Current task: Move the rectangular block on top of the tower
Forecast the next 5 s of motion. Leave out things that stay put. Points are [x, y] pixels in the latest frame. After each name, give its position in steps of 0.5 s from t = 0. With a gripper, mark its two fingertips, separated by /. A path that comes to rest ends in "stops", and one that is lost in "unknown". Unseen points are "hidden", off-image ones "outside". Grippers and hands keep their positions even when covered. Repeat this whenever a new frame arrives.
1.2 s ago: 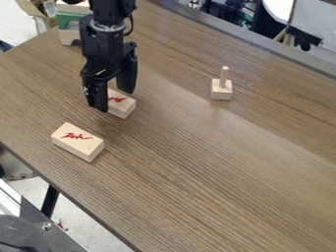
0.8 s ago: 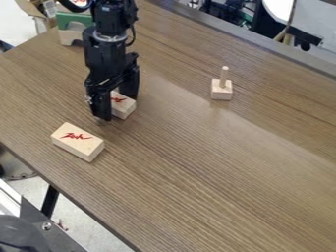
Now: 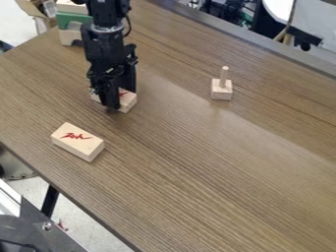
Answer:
rectangular wooden block with red logo: [114, 97] [123, 63] [119, 21] hidden hidden hidden hidden hidden hidden [75, 0] [75, 0]
black robot gripper: [113, 107]/[128, 94] [123, 71]/[137, 57] [119, 28]/[131, 16] outside outside outside outside outside outside outside outside

